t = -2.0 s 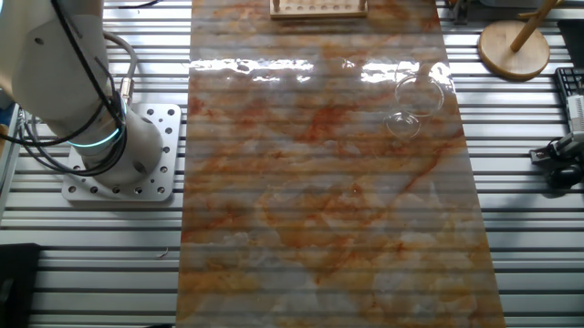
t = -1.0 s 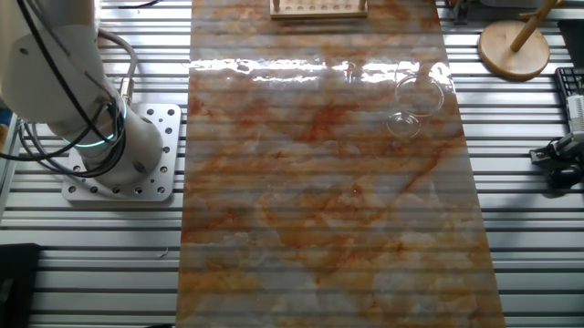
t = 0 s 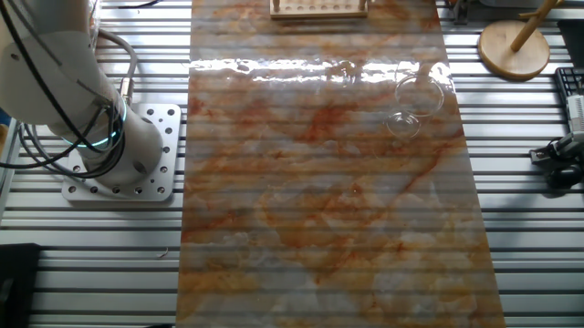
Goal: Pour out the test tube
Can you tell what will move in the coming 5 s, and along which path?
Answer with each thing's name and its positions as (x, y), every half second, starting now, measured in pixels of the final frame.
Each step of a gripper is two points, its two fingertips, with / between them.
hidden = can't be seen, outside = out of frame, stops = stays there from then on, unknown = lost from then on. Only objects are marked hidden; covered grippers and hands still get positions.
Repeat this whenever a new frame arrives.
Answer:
clear glass test tube: hidden hidden hidden hidden hidden (386, 2) (394, 5) (396, 10) (399, 15) stops
gripper: outside outside outside outside outside outside (396, 5)/(402, 3) (400, 10)/(406, 8) stops

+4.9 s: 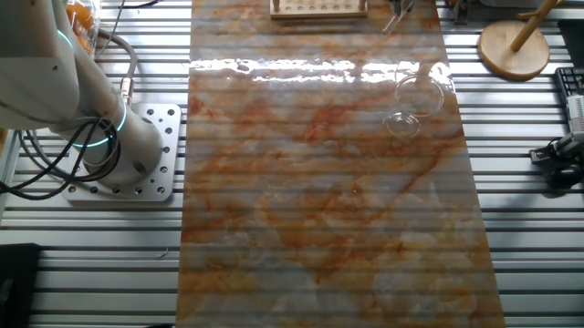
clear glass test tube: (399, 15) (398, 15) (398, 15) (398, 16) (400, 21) (403, 29) (406, 37) stops
gripper: (399, 14)/(405, 11) (399, 13)/(405, 11) (398, 14)/(404, 11) (397, 14)/(403, 12) (403, 22)/(409, 19) (413, 31)/(419, 27) (413, 38)/(418, 35) stops

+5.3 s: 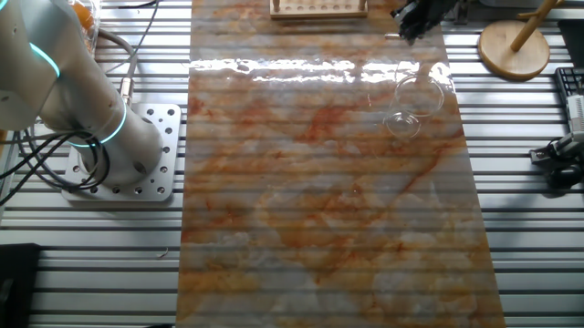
clear glass test tube: (405, 37) (405, 39) (404, 40) (404, 43) (403, 47) (402, 50) stops
gripper: (411, 42)/(417, 38) (411, 43)/(417, 40) (411, 46)/(417, 42) (411, 50)/(416, 46) (410, 52)/(415, 49) (410, 55)/(415, 51) stops

